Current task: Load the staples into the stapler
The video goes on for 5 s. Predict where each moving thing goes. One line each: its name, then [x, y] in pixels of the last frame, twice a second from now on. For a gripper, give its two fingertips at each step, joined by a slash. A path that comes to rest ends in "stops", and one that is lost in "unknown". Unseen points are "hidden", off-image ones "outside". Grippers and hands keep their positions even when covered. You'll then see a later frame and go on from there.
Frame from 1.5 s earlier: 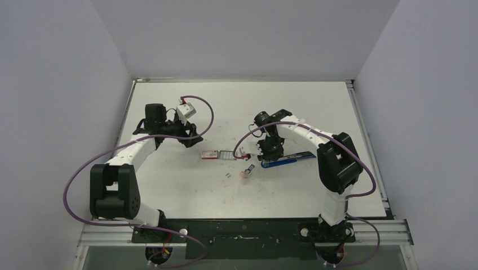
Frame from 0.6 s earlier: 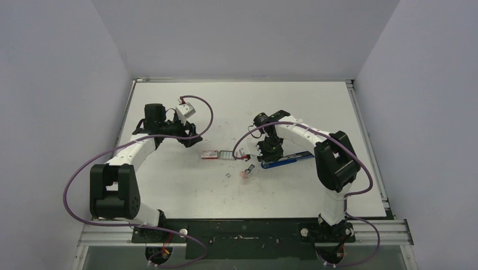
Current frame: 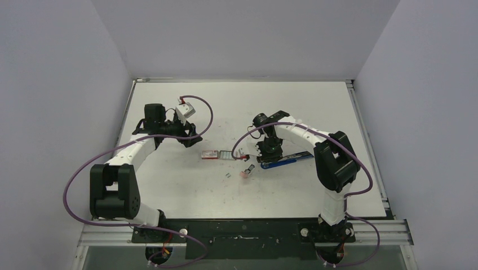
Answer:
blue and black stapler: [294, 158] [294, 158] [294, 158] [293, 158] [293, 159] [293, 159] [291, 159] [287, 160] stops
robot's right gripper: [274, 162]/[273, 158] [276, 166]/[272, 157] [274, 151]/[273, 143] [278, 159]/[278, 151] [278, 158]/[278, 151] [276, 159]/[276, 152] [271, 160]/[271, 153] [267, 161]/[268, 154] [268, 161]/[269, 153] [264, 162]/[265, 155] [269, 160]/[271, 153]

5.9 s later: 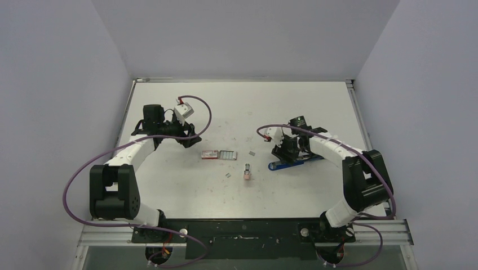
small silver staple strip: [252, 154] [252, 154] [252, 154] [252, 154] hidden hidden hidden hidden hidden [243, 146] [243, 147]
robot's left gripper: [192, 128]/[201, 138] [192, 128]/[201, 138] [192, 128]/[201, 138] [192, 128]/[201, 138] [188, 124]/[201, 134] [181, 119]/[197, 128] [180, 118]/[196, 127] [180, 118]/[195, 128] [185, 119]/[198, 130] [224, 123]/[225, 140] [241, 145]/[238, 154]
robot's right gripper: [282, 162]/[285, 153] [280, 163]/[284, 154] [283, 162]/[287, 153] [280, 155]/[283, 145] [266, 151]/[270, 141] [250, 156]/[255, 147] [250, 154]/[254, 147] [251, 155]/[253, 150] [252, 153]/[254, 151] [245, 144]/[246, 142] [242, 149]/[242, 147]

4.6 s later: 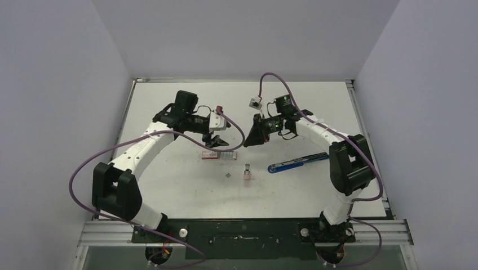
robot's left gripper: [231, 127]/[229, 144] [241, 145]/[238, 153] [242, 147]/[240, 153] [243, 147]/[241, 151] [243, 148]/[242, 151] [243, 149]/[242, 151] [240, 149]/[239, 151] [242, 141]/[243, 141] [248, 140]/[248, 140] stops
robot's right gripper: [244, 145]/[244, 143] [243, 150]/[243, 149] [243, 151]/[243, 149] [243, 151]/[243, 149] [243, 151]/[243, 149] [242, 150]/[242, 148] [251, 146]/[251, 141] [261, 137]/[262, 129] [252, 144]/[252, 135] stops

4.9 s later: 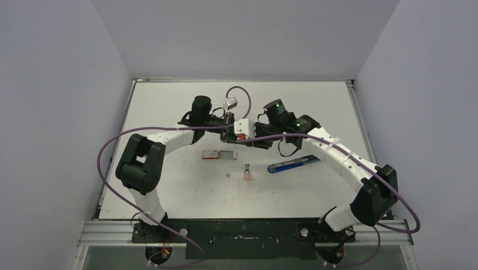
small silver staple strip: hidden hidden [251, 145] [251, 146] [251, 146] [251, 146] [258, 148] [277, 153] [283, 156] [285, 161] [285, 163]
robot's left gripper: [248, 142]/[248, 142] [248, 141]/[248, 141] [249, 144]/[249, 144] [249, 145]/[249, 145] [249, 145]/[249, 145] [249, 145]/[249, 145] [249, 144]/[248, 143] [233, 128]/[232, 128] [224, 117]/[228, 118] [212, 120]/[220, 127] [211, 120]/[219, 128]
robot's right gripper: [251, 144]/[250, 137] [253, 145]/[253, 137] [254, 145]/[254, 137] [254, 148]/[254, 141] [254, 148]/[254, 141] [253, 146]/[253, 142] [256, 147]/[256, 143] [286, 155]/[285, 151] [287, 156]/[287, 152] [288, 162]/[287, 159] [286, 164]/[285, 160]

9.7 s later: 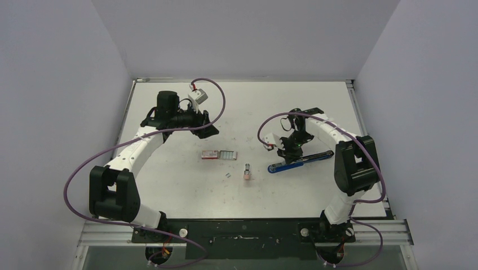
robot's left gripper: [211, 123]/[219, 131] [211, 123]/[218, 131] [211, 123]/[218, 131] [211, 123]/[218, 131] [211, 123]/[218, 131] [211, 123]/[218, 131] [229, 131]/[235, 146] [243, 156]/[244, 174] [263, 155]/[267, 169] [267, 158]/[272, 169] [270, 159]/[275, 171]
robot's right gripper: [287, 163]/[286, 160] [287, 164]/[286, 161] [287, 164]/[286, 161] [287, 165]/[286, 161] [289, 166]/[287, 161] [294, 161]/[293, 155] [309, 154]/[312, 147] [308, 154]/[312, 147] [333, 152]/[343, 150] [329, 155]/[339, 156] [326, 154]/[334, 154]

